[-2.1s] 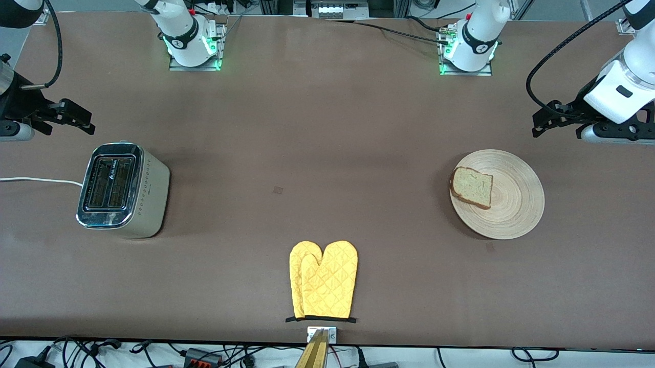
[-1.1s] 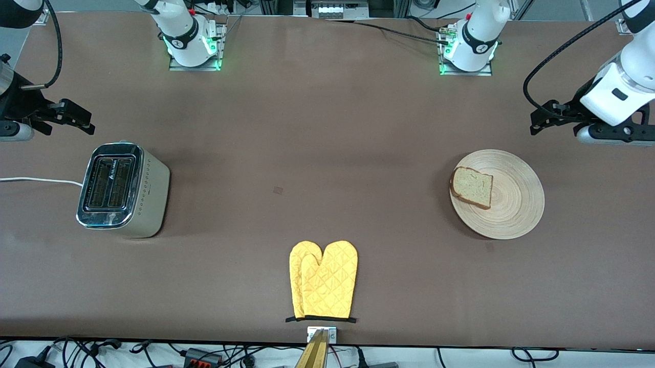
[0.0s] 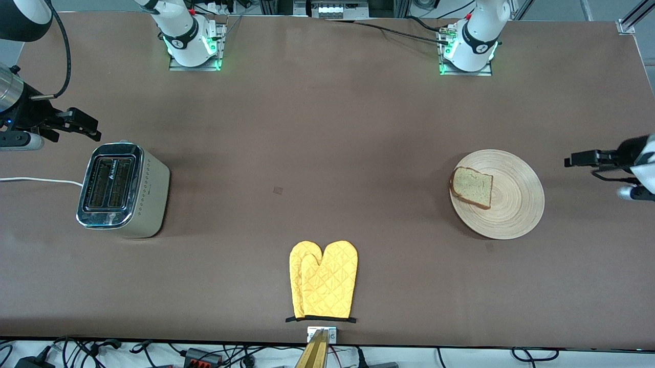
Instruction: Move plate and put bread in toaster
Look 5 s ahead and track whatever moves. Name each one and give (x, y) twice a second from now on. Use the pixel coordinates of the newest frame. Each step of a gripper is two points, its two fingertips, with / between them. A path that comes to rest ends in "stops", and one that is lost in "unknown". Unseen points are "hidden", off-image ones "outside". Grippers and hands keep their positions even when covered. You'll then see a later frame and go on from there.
round wooden plate: (497, 194) (497, 194) (497, 194) (497, 194) (497, 195) (491, 199) (465, 210) (418, 215) (365, 199) (336, 192) (331, 194)
slice of bread: (472, 187) (472, 187) (472, 187) (472, 187) (472, 188) (466, 194) (440, 206) (393, 211) (341, 195) (313, 189) (308, 191)
robot's left gripper: (567, 163)/(598, 166) (577, 182)/(588, 189) (560, 191)/(565, 201) (543, 193)/(545, 200) (524, 195)/(524, 196) (523, 197)/(523, 198) (496, 210)/(496, 211) (451, 211)/(451, 211) (396, 196)/(397, 196) (365, 191)/(365, 192) (362, 191)/(364, 193)
robot's right gripper: (59, 139)/(98, 138) (61, 144)/(99, 143) (60, 144)/(98, 144) (52, 149)/(91, 149) (55, 149)/(93, 148) (56, 149)/(94, 148) (57, 149)/(95, 149) (56, 149)/(95, 149) (62, 151)/(100, 150) (69, 154)/(106, 154) (77, 157)/(113, 155)

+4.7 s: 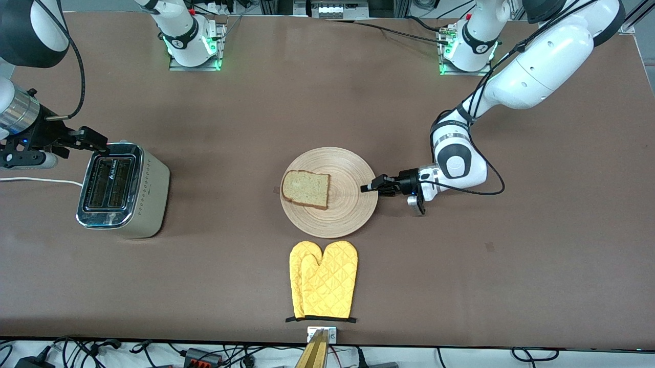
robot's left gripper: (361, 190)/(362, 191) (363, 191)/(368, 196) (385, 201)/(393, 212) (426, 199)/(431, 216) (464, 191)/(471, 205) (501, 180)/(524, 190) (536, 166)/(574, 172) (534, 154)/(574, 160) (530, 140)/(570, 144) stops
robot's right gripper: (69, 154)/(106, 154) (91, 159)/(127, 157) (135, 170)/(170, 163) (183, 180)/(207, 174) (230, 187)/(252, 182) (263, 186)/(284, 184) (282, 189)/(301, 188) (284, 190)/(302, 189) (285, 192)/(301, 191) (286, 192)/(300, 191) (291, 193)/(297, 193)

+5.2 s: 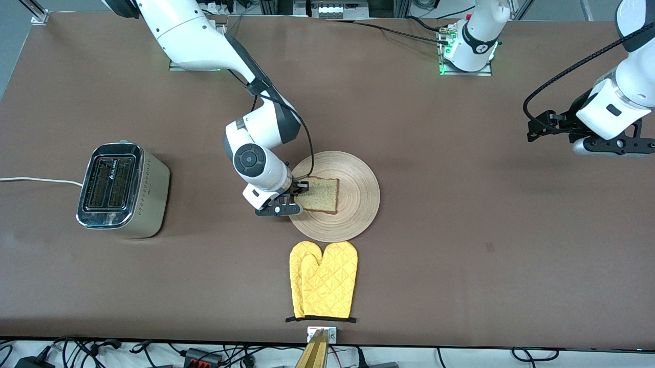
slice of bread: (316, 194) (316, 196) (315, 199) (300, 191) (261, 188) (220, 186) (135, 176) (100, 174) (110, 178) stops
robot's right gripper: (293, 193)/(295, 193) (294, 194)/(295, 194) (296, 195)/(296, 195) (287, 186)/(288, 186) (268, 179)/(269, 179) (197, 181)/(198, 181) (103, 170)/(104, 170) (61, 164)/(63, 164) (74, 170)/(75, 170) (82, 173)/(83, 173) (81, 168)/(82, 167)

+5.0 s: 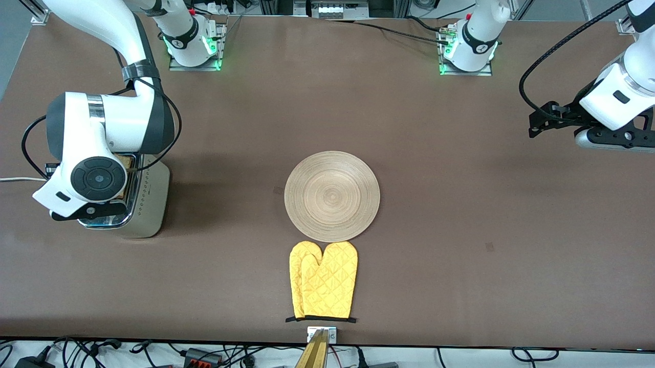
robot's right gripper: (80, 166)/(82, 166) (80, 160)/(82, 160) (81, 167)/(82, 167) (82, 176)/(83, 176) (88, 180)/(89, 180) (90, 185)/(108, 184) (78, 178)/(122, 180) (89, 171)/(128, 174) (64, 174)/(103, 178) (38, 166)/(75, 171) (51, 156)/(88, 160)

